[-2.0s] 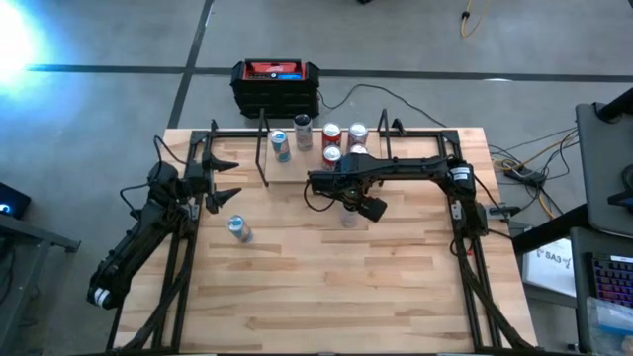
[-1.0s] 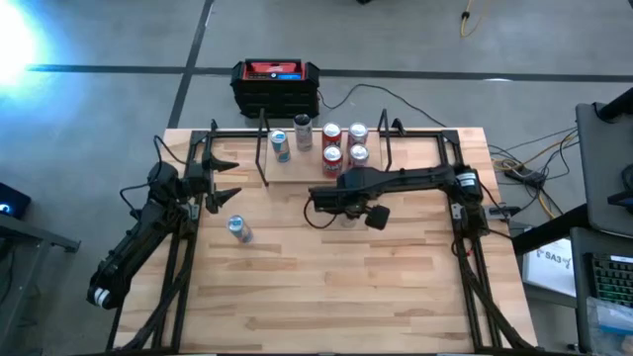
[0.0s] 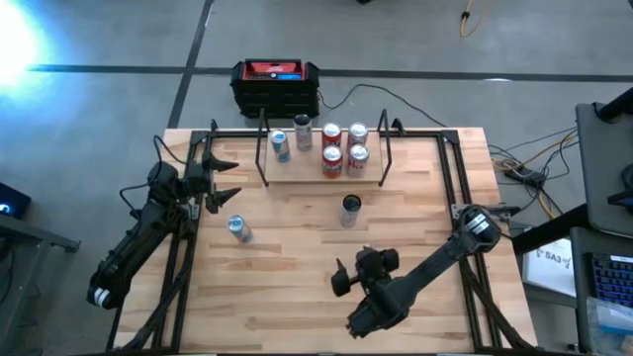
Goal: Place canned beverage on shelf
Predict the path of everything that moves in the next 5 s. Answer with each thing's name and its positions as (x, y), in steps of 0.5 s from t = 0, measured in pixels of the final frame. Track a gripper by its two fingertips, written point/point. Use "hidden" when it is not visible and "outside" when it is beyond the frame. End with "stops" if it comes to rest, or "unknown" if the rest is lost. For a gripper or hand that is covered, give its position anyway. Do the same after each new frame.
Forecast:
silver can with black lid: (350, 212) (350, 212) (350, 212) (350, 212) (350, 212) (350, 212) (349, 212) (348, 212) (337, 210) (319, 204) (308, 198)
robot's right gripper: (338, 259)/(363, 249) (332, 254)/(356, 243) (333, 247)/(355, 236) (330, 235)/(353, 225) (337, 228)/(360, 224) (334, 222)/(357, 217) (334, 215)/(358, 211) (339, 211)/(355, 210) (330, 212)/(346, 210) (309, 204)/(324, 201) (299, 199)/(314, 196)

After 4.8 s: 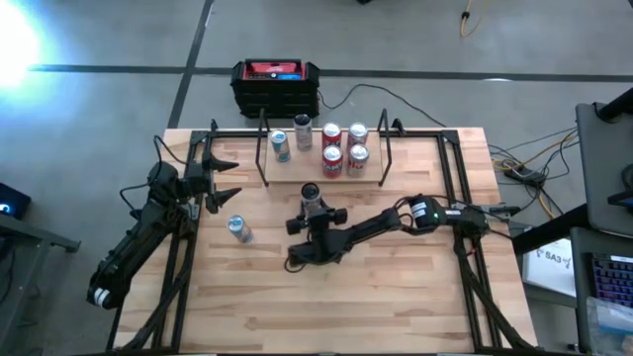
silver can with black lid: (312, 200) (305, 196) (306, 199) (303, 187) (302, 175) (303, 166) (305, 165) (305, 162) stops
robot's right gripper: (303, 200)/(318, 198) (295, 196)/(310, 192) (297, 197)/(312, 194) (295, 189)/(312, 186) (292, 175)/(308, 173) (294, 166)/(309, 164) (295, 164)/(311, 163) (298, 159)/(313, 159) stops

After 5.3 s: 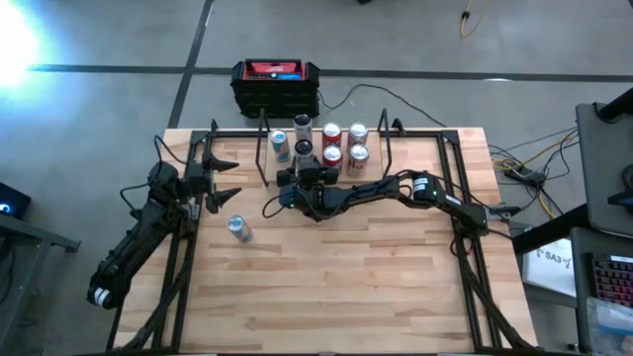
robot's right gripper: (296, 155)/(314, 155) (297, 160)/(315, 159) (299, 164)/(318, 164) (295, 197)/(315, 194) (311, 227)/(324, 222) (352, 218)/(360, 214) (391, 201)/(396, 198) (392, 204)/(395, 203) (354, 215)/(359, 214) (354, 211)/(354, 207) (362, 197)/(364, 194)

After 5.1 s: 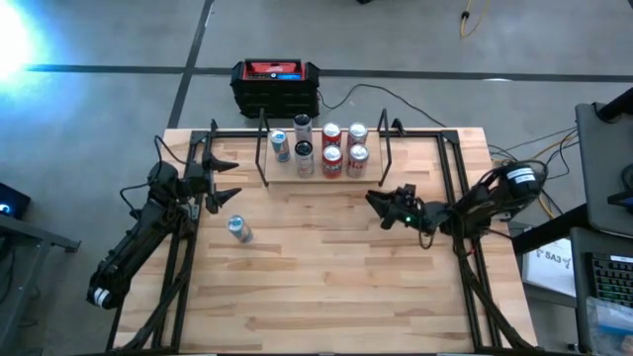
robot's left gripper: (239, 166)/(241, 187) (239, 166)/(241, 187) (239, 166)/(241, 187) (239, 166)/(241, 187) (239, 166)/(241, 187) (239, 166)/(241, 187) (234, 156)/(241, 175) (226, 146)/(233, 166) (229, 144)/(236, 158) (232, 133)/(242, 138) (226, 137)/(245, 136)
robot's right gripper: (364, 196)/(366, 192) (375, 217)/(374, 206) (385, 211)/(385, 201) (395, 208)/(395, 198) stops

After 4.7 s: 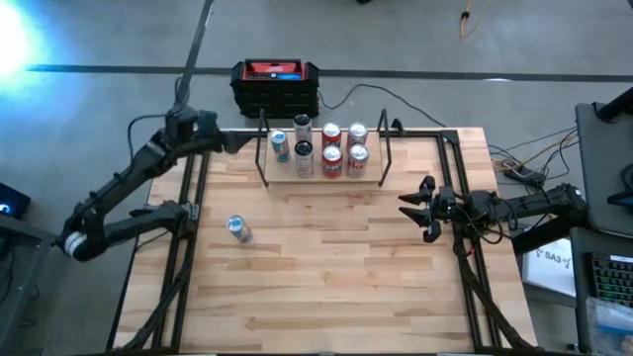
robot's left gripper: (240, 133)/(251, 135) (219, 133)/(241, 136) (227, 134)/(250, 138) (237, 129)/(260, 130) (241, 132)/(264, 132) (247, 138)/(271, 140) (257, 142)/(280, 146) (266, 138)/(288, 142) stops

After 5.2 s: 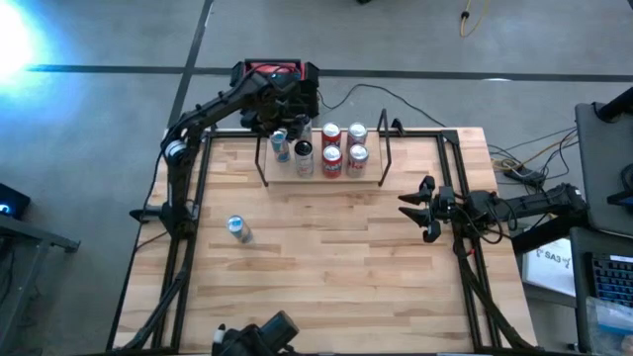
robot's left gripper: (271, 138)/(290, 142) (270, 139)/(285, 143) (272, 137)/(284, 140) (271, 131)/(282, 135) (271, 128)/(282, 132) (270, 128)/(281, 132) (270, 129)/(282, 134) (270, 130)/(282, 134) (268, 130)/(283, 136) (264, 127)/(284, 134) (244, 140)/(268, 145)

